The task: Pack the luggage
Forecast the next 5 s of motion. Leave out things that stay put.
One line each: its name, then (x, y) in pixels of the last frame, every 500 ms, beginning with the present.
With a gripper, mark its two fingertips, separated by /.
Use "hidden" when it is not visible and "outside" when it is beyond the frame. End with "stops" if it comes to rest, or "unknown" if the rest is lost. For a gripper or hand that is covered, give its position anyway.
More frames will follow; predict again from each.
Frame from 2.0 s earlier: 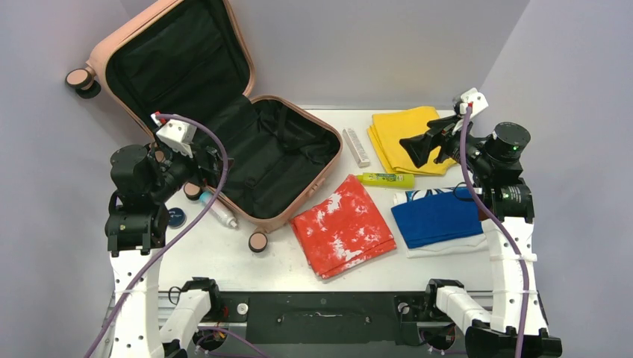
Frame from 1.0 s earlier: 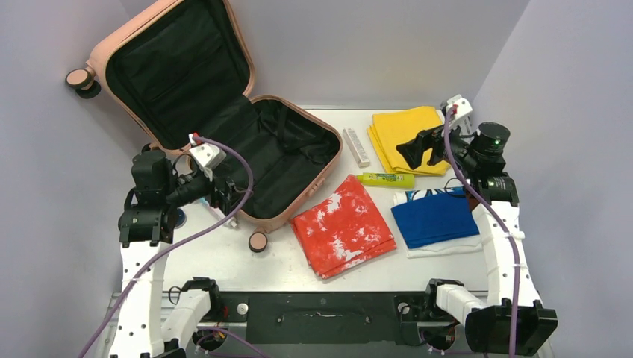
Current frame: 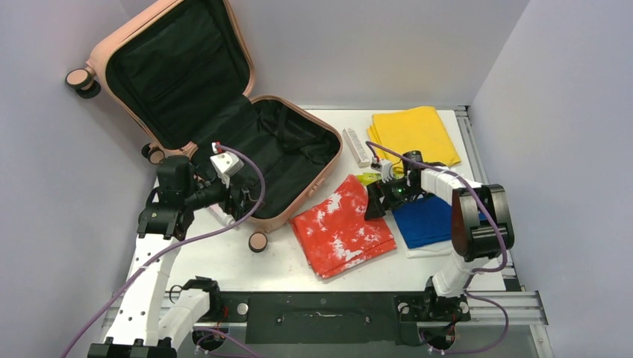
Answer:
red and white tie-dye cloth: (342, 227) (342, 227) (342, 227) (344, 226) (346, 229) (351, 220) (365, 202) (380, 197) (390, 202) (394, 204) (396, 197)
robot's left gripper: (246, 179)/(263, 201) (296, 188)/(306, 216) (316, 222)/(319, 234) (317, 228)/(317, 228) (316, 227)/(316, 227) (309, 209)/(319, 233) (307, 192)/(319, 214) (320, 203)/(334, 219) (339, 207)/(354, 217) (347, 203)/(363, 210) (356, 201)/(370, 208)
robot's right gripper: (366, 217)/(380, 209) (369, 215)/(381, 209) (367, 216)/(377, 211) (365, 217)/(373, 213) (366, 223)/(368, 222) (370, 215)/(371, 214) (384, 189)/(386, 188) (400, 185)/(403, 184) (414, 196)/(417, 195) (418, 198)/(421, 197) (416, 189)/(419, 187)

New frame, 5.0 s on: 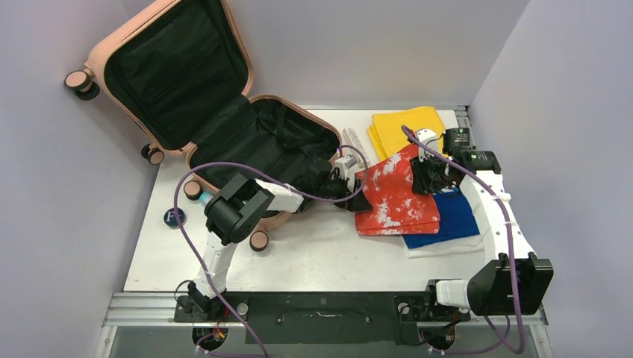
red and white tie-dye cloth: (397, 197) (399, 199) (400, 200) (394, 186) (368, 160) (331, 134) (293, 111) (264, 107) (306, 127) stops
robot's left gripper: (357, 202)/(371, 208) (365, 204)/(375, 208) (371, 204)/(372, 204) (363, 195)/(364, 196) (344, 181)/(360, 187) (314, 144)/(328, 149) (220, 131)/(239, 130) (203, 147)/(223, 146) (226, 139)/(246, 139) (262, 145)/(280, 139) (273, 143)/(288, 136)
robot's right gripper: (416, 189)/(419, 187) (418, 193)/(421, 191) (418, 194)/(421, 192) (412, 183)/(415, 181) (399, 157)/(402, 155) (389, 117)/(393, 115) (295, 105)/(298, 102) (274, 97)/(276, 96) (332, 118)/(335, 118) (336, 112)/(354, 110) (326, 117)/(345, 112)

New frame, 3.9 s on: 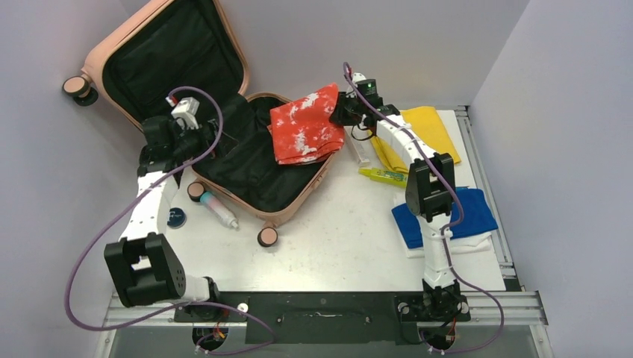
red and white tie-dye cloth: (307, 127) (305, 127) (304, 128) (303, 128) (302, 129) (301, 129) (300, 130) (299, 130) stops
robot's left gripper: (217, 142)/(237, 142) (262, 141)/(280, 137) (272, 144)/(287, 137) (275, 135)/(287, 127) (281, 132)/(282, 131) (280, 132)/(281, 131) (281, 133)/(281, 133) (280, 134)/(281, 134) (280, 135)/(281, 134) (242, 130)/(254, 121) (204, 128)/(218, 123)
robot's right gripper: (332, 119)/(334, 119) (334, 113)/(352, 111) (327, 114)/(347, 110) (322, 126)/(341, 120) (323, 129)/(338, 124) (315, 130)/(333, 123) (315, 130)/(333, 127) (312, 126)/(328, 127) (317, 131)/(319, 131) (297, 132)/(300, 131) (248, 146)/(250, 144)

